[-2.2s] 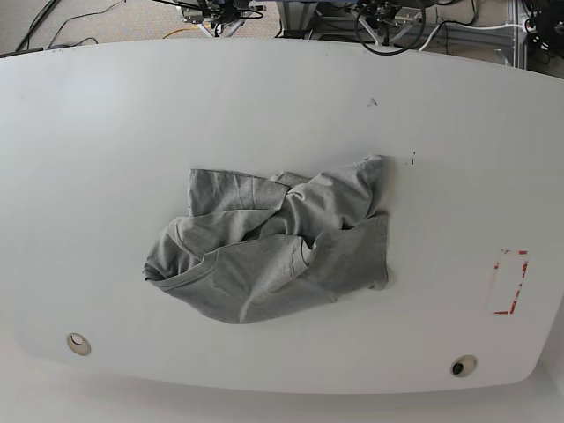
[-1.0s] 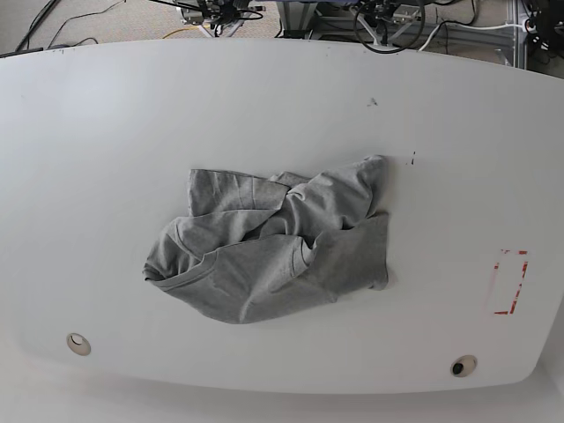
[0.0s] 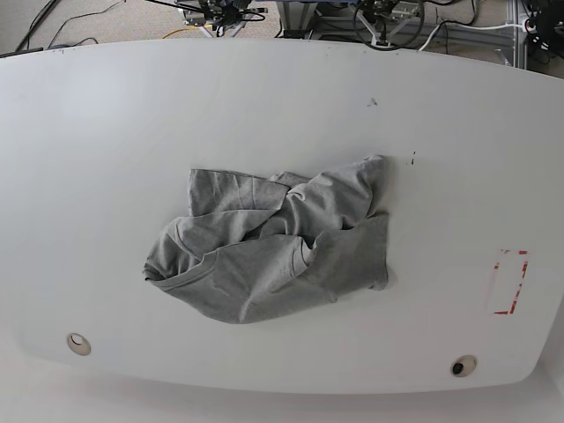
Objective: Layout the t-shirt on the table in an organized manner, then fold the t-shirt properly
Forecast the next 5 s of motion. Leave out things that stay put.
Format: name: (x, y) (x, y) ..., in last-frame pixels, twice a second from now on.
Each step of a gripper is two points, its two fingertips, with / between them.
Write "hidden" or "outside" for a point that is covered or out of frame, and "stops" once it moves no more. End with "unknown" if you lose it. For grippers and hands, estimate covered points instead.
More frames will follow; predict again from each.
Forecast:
robot's left gripper: (373, 23)/(372, 22) (373, 23)/(372, 23) (380, 16)/(379, 16) (400, 11)/(399, 11) outside outside (430, 3)/(429, 3) (434, 16)/(433, 16) (445, 20)/(443, 19) (450, 40)/(448, 39) (448, 61)/(446, 61)
robot's right gripper: (241, 23)/(240, 23) (241, 22)/(240, 22) (236, 13)/(236, 13) (226, 9)/(225, 9) (223, 0)/(222, 0) outside outside outside outside (200, 12)/(199, 12) (198, 39)/(198, 39)

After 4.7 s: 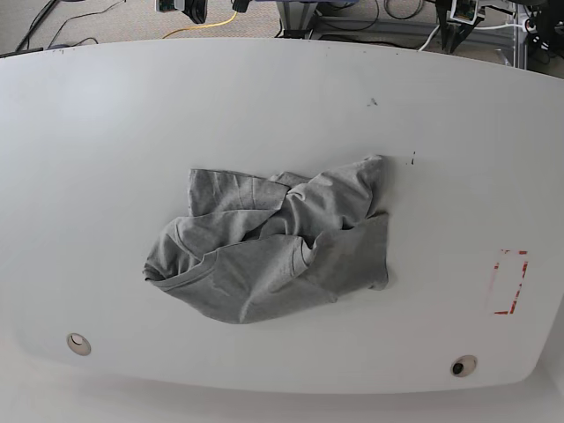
robot's left gripper: (451, 53)/(449, 52) (440, 63)/(439, 62) (439, 85)/(438, 85) (446, 105)/(422, 99) (454, 132)/(421, 125) (457, 152)/(424, 146) stops
robot's right gripper: (199, 22)/(198, 22) (196, 45)/(196, 45) (194, 63)/(194, 63) (193, 90)/(192, 90) (211, 130)/(177, 134) (210, 190)/(172, 193) (210, 221)/(172, 223) (206, 213)/(172, 211) (202, 203)/(172, 199) (211, 193)/(182, 190) (214, 188)/(193, 186)

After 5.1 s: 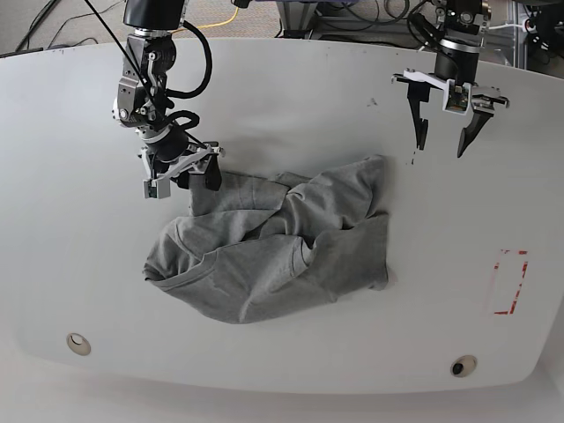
grey t-shirt: (275, 243) (275, 243) (274, 239) (271, 232) (271, 227) (271, 227) (270, 227) (270, 226) (269, 226) (269, 226) (275, 233)
robot's left gripper: (458, 155)/(425, 148) (458, 154)/(425, 148) (461, 155)/(428, 149) (465, 170)/(431, 164) (462, 194)/(432, 195) (458, 201)/(428, 207) (443, 216)/(412, 220) (419, 192)/(390, 195) (407, 192)/(378, 194) (395, 191)/(392, 191) (415, 196)/(414, 196)
robot's right gripper: (213, 188)/(191, 185) (207, 187)/(197, 185) (204, 176)/(202, 176) (208, 177)/(206, 177) (206, 179)/(204, 179) (205, 179)/(204, 179) (206, 179)/(204, 179) (205, 179)/(204, 179) (205, 180)/(203, 180) (194, 185)/(193, 186) (172, 211)/(171, 211)

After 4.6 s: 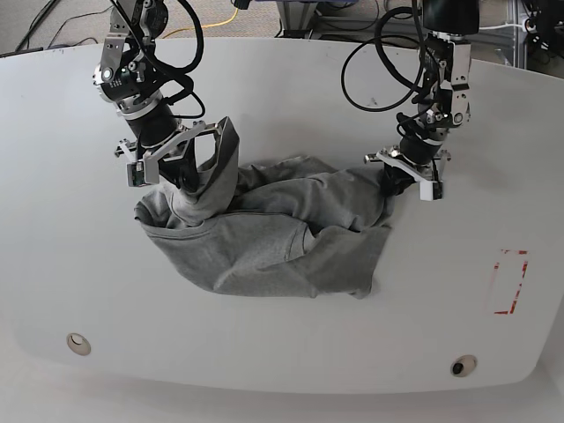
grey t-shirt: (269, 226) (277, 235) (284, 245) (288, 266) (296, 312) (320, 351) (333, 364) (329, 368) (326, 368) (324, 358) (309, 343)
robot's left gripper: (394, 192)/(392, 192) (426, 204)/(424, 205) (445, 236)/(443, 236) (468, 289)/(466, 289) (505, 376)/(503, 376) outside outside outside outside outside outside
robot's right gripper: (193, 188)/(191, 189) (167, 219)/(166, 219) (122, 262)/(121, 262) (108, 288)/(107, 288) (90, 347)/(88, 347) (87, 403)/(85, 403) outside outside outside outside outside

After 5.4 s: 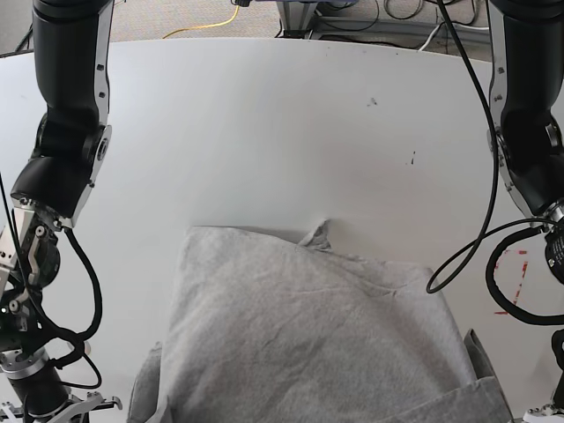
grey t-shirt: (310, 340) (345, 344) (381, 341) (409, 322) (433, 278) (436, 273) stops
robot's right gripper: outside outside (176, 420)/(175, 420) (210, 418)/(203, 418) (277, 418)/outside (267, 344)/(216, 357) (298, 293)/(250, 305) (315, 296)/(274, 301) (309, 284)/(277, 286) (315, 284)/(283, 289) (302, 308)/(272, 318)

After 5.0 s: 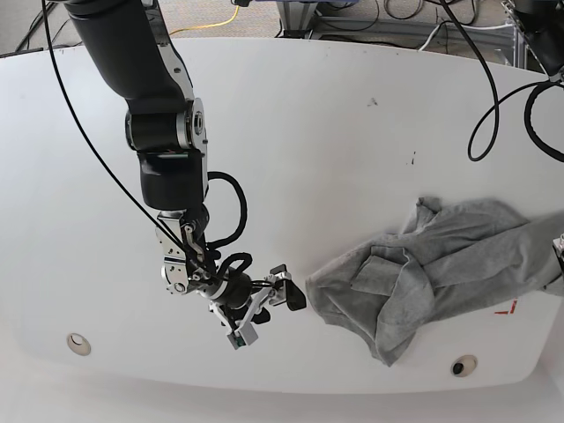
robot's left gripper: outside outside outside/(537, 289) outside/(526, 284) outside/(524, 277) outside/(524, 276) outside/(522, 271) outside/(552, 270) outside outside/(532, 236) (521, 230)/(479, 236)
robot's right gripper: (302, 308)/(272, 318) (311, 303)/(281, 312) (300, 278)/(271, 289) (331, 269)/(301, 287) (348, 249)/(319, 272) (386, 225)/(358, 255) (383, 216)/(353, 240) (404, 206)/(374, 224) (397, 229)/(365, 242) (423, 228)/(391, 245) (402, 209)/(370, 232)

